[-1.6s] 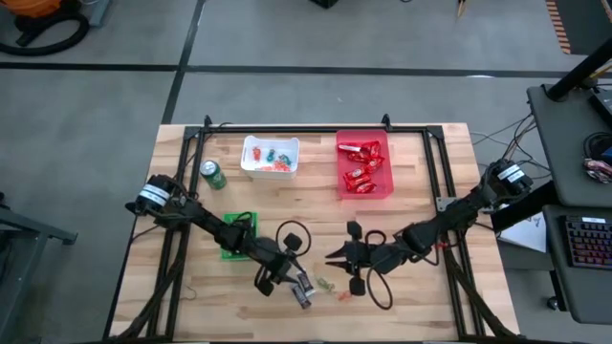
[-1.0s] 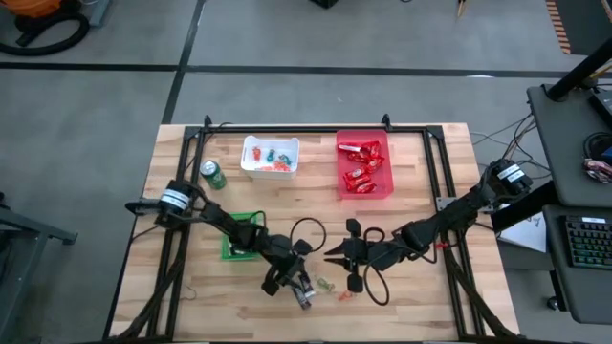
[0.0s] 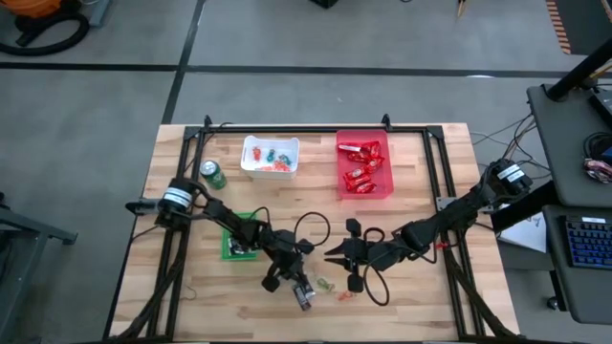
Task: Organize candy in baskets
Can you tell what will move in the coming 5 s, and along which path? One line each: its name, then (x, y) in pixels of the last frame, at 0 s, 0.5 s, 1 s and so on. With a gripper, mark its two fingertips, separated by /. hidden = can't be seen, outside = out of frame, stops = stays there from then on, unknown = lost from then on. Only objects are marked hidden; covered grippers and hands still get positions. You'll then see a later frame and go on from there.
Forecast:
dark chocolate bar with silver ends: (306, 286) (291, 277) (276, 268) (275, 268) hidden hidden hidden (283, 268) (250, 236) hidden hidden
robot's left gripper: (305, 285)/(305, 285) (307, 272)/(307, 272) (272, 245)/(272, 245) (269, 255)/(269, 255) (277, 263)/(273, 271) (277, 263)/(273, 268) (280, 267)/(280, 267) (282, 264)/(282, 264) (243, 236)/(243, 236) (238, 225)/(238, 227) (257, 235)/(257, 242)

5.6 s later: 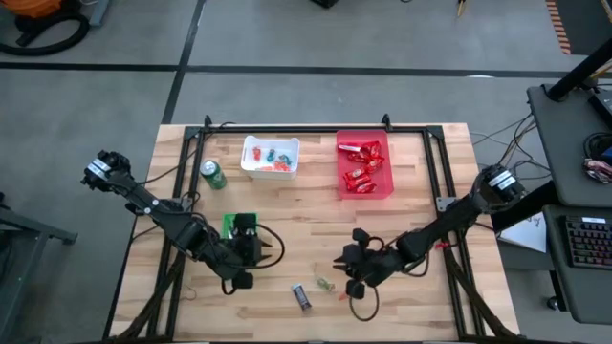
green wrapped candy: (325, 285) hidden hidden hidden hidden hidden (287, 158) (289, 162) stops
robot's left gripper: (272, 247)/(271, 254) (271, 248)/(271, 255) (272, 248)/(271, 254) (275, 245)/(275, 252) (274, 246)/(274, 252) (256, 240)/(257, 246) (248, 229)/(249, 236) (250, 226)/(252, 233) (253, 236)/(255, 242) (262, 244)/(263, 251) (275, 264)/(274, 272)
robot's right gripper: (334, 266)/(334, 262) (335, 273)/(335, 269) (328, 286)/(330, 271) (323, 286)/(325, 275) (321, 275)/(321, 274) (303, 214)/(303, 213) (290, 147)/(291, 147) (288, 151)/(292, 145) (285, 169)/(289, 160) (303, 227)/(303, 217) (330, 275)/(329, 264)

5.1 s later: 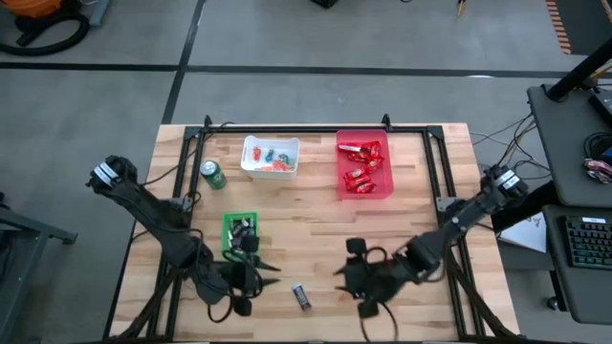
robot's left gripper: (279, 270)/(278, 278) (293, 299)/(289, 306) (299, 305)/(295, 310) (301, 301)/(297, 308) (306, 294)/(297, 304) (307, 294)/(298, 304) (306, 298)/(300, 303) (302, 303)/(298, 306) (301, 304)/(299, 305) (295, 303)/(295, 303) (294, 301)/(294, 301)
robot's right gripper: (335, 285)/(334, 274) (350, 298)/(348, 286) (358, 284)/(356, 273) (358, 277)/(356, 267) stops

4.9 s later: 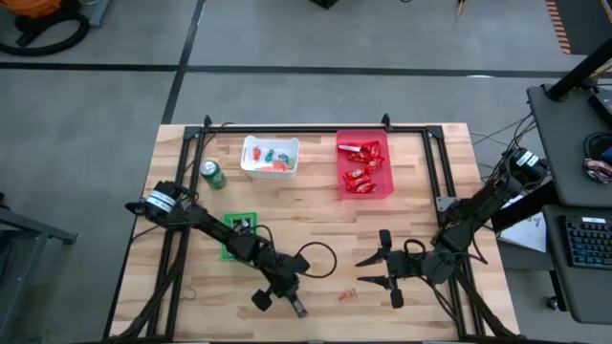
dark chocolate bar with silver ends: (296, 304) (298, 299) (301, 287) (301, 287) (301, 287) (301, 289) (303, 287) (307, 283) stops
robot's left gripper: (295, 301)/(295, 301) (296, 294)/(296, 294) (302, 278)/(302, 278) (306, 287)/(302, 292) (306, 290)/(297, 297) (304, 291)/(300, 294) (305, 292)/(305, 292) (312, 285)/(312, 285) (311, 283)/(311, 283) (292, 270)/(292, 270) (295, 286)/(295, 286)
robot's right gripper: (357, 278)/(356, 267) (357, 278)/(356, 267) (358, 278)/(356, 267) (357, 279)/(355, 268) (356, 279)/(355, 269) (356, 279)/(355, 269) (356, 279)/(355, 269) (356, 279)/(355, 269) (351, 273)/(351, 263) (327, 282)/(328, 275) (314, 300)/(314, 298)

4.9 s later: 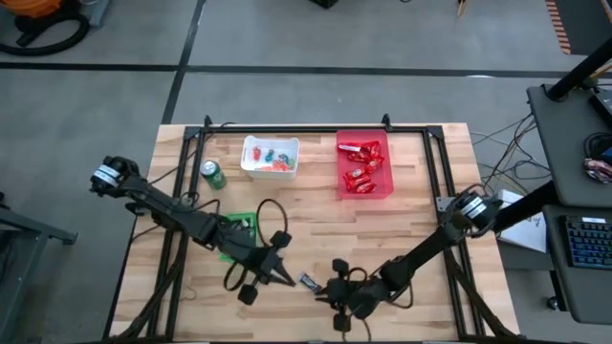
dark chocolate bar with silver ends: (310, 283) (311, 283) (312, 280) (312, 279) (312, 279) (312, 279) (312, 279) (312, 279) (309, 278) (304, 275) (301, 274)
robot's left gripper: (295, 285)/(295, 285) (290, 292)/(290, 292) (287, 281)/(287, 281) (303, 287)/(303, 287) (302, 281)/(302, 281) (301, 281)/(301, 281) (301, 281)/(301, 281) (301, 281)/(301, 281) (301, 282)/(301, 282) (293, 284)/(293, 284) (279, 286)/(278, 288)
robot's right gripper: (316, 298)/(316, 295) (319, 294)/(319, 292) (325, 282)/(325, 280) (326, 282)/(326, 280) (318, 282)/(318, 279) (316, 284)/(315, 270) (317, 283)/(316, 268) (312, 281)/(312, 272) (312, 279)/(312, 274) (307, 275)/(307, 270) (299, 279)/(299, 275)

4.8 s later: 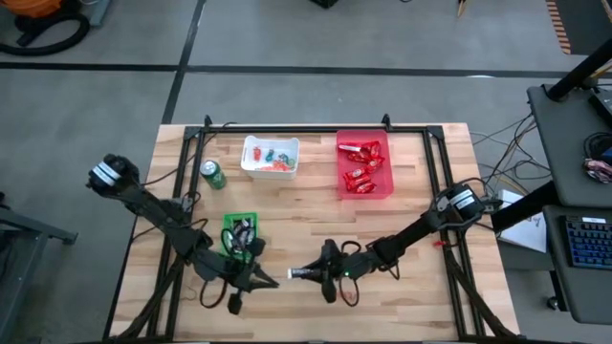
dark chocolate bar with silver ends: (301, 273) (300, 276) (298, 278) (277, 267) (250, 247) (242, 240) (241, 241) (241, 241) (241, 241) (241, 241) hidden
robot's left gripper: (279, 286)/(279, 286) (289, 272)/(286, 285) (296, 278)/(295, 282) (284, 277)/(284, 278) (236, 237)/(236, 238) (232, 232)/(233, 239) (239, 240)/(240, 248) (274, 286)/(272, 296) (279, 294)/(277, 304) (281, 291)/(279, 301) (276, 261)/(276, 271)
robot's right gripper: (302, 275)/(302, 270) (296, 281)/(296, 277) (294, 282)/(295, 277) (296, 282)/(297, 272) (297, 281)/(299, 268) (298, 281)/(300, 268) (308, 287)/(309, 274) (320, 302)/(320, 287) (331, 311)/(333, 299) (342, 307)/(349, 298) (348, 293)/(357, 283)

